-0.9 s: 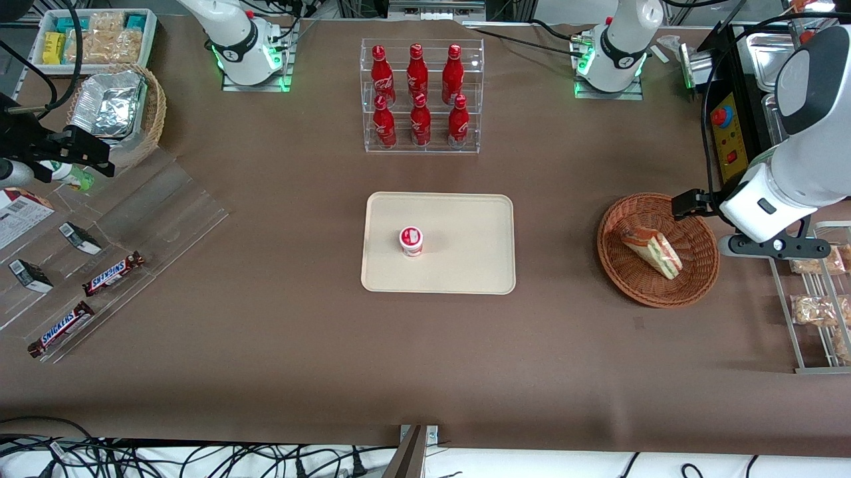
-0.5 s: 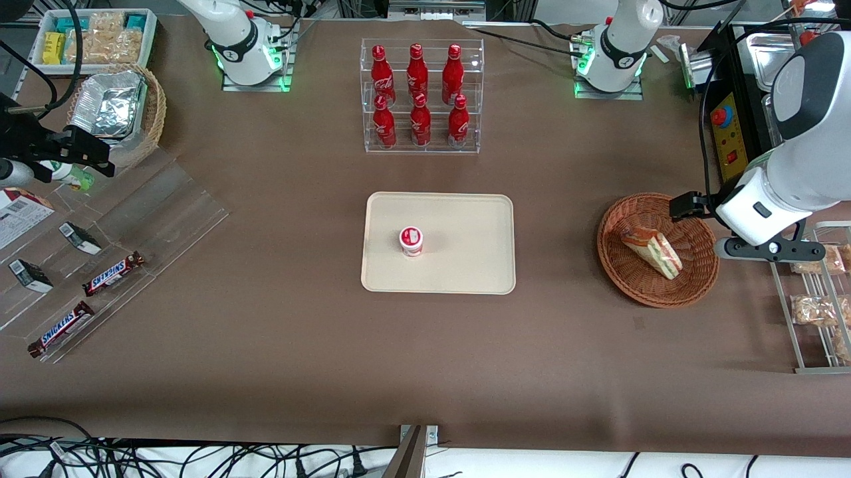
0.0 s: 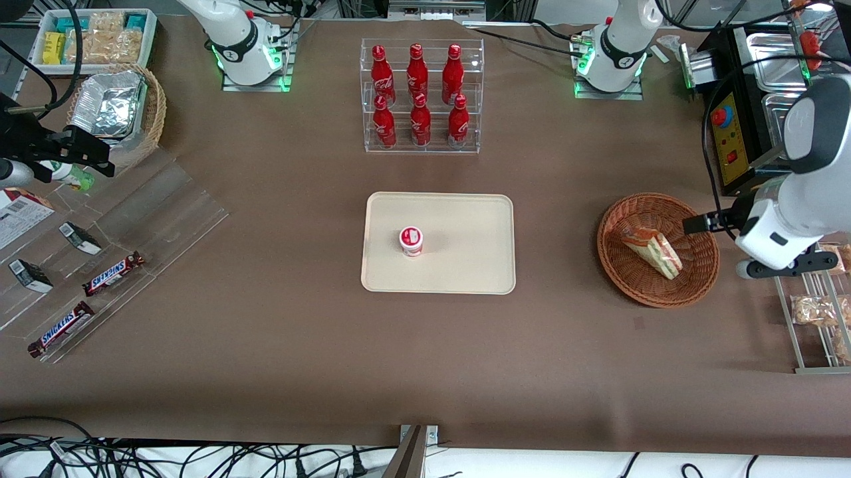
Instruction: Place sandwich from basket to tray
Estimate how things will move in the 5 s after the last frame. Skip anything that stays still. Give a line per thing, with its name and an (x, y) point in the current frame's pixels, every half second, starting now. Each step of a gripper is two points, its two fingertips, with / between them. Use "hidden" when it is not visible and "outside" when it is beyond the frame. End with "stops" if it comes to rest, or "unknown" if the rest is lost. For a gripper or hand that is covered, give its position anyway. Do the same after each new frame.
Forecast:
wrapped triangular sandwich: (653, 251) (653, 251) (653, 251) (653, 251) (653, 251) (653, 251) (653, 251) (647, 248) (637, 243) (606, 236) (523, 225)
gripper: (688, 228)/(735, 220) (683, 254)/(720, 232) (667, 257)/(695, 229) (653, 256)/(678, 230) (645, 256)/(668, 230) (642, 259)/(664, 233) (645, 254)/(655, 242) (650, 249)/(661, 239) (653, 236)/(666, 226) (592, 220)/(608, 214) (509, 208)/(525, 207)

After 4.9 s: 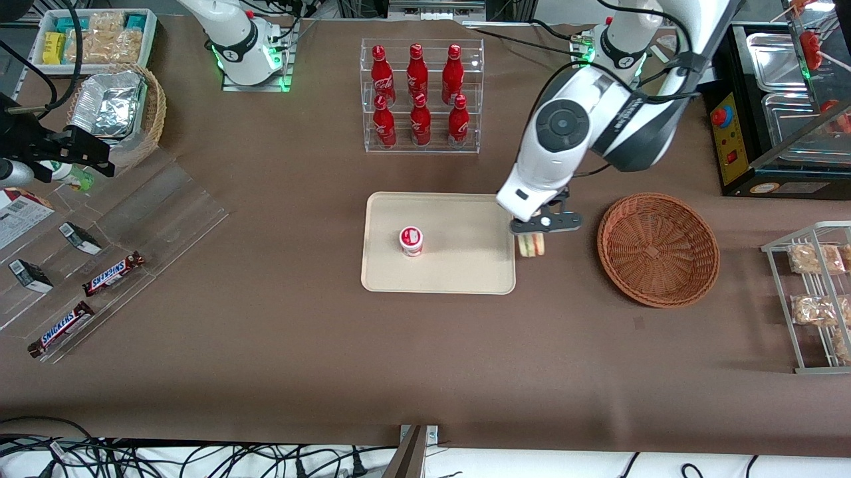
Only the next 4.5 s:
wrapped triangular sandwich: (531, 226) (483, 223) (473, 228) (471, 237) stops
gripper: (517, 210)/(534, 208) (473, 205)/(489, 205) (464, 212)/(478, 212) (461, 223)/(475, 223) (459, 224)/(477, 224) (451, 225)/(487, 224) (474, 223)/(514, 218) (511, 228)/(555, 220) (567, 243)/(613, 238) (623, 245)/(672, 246)

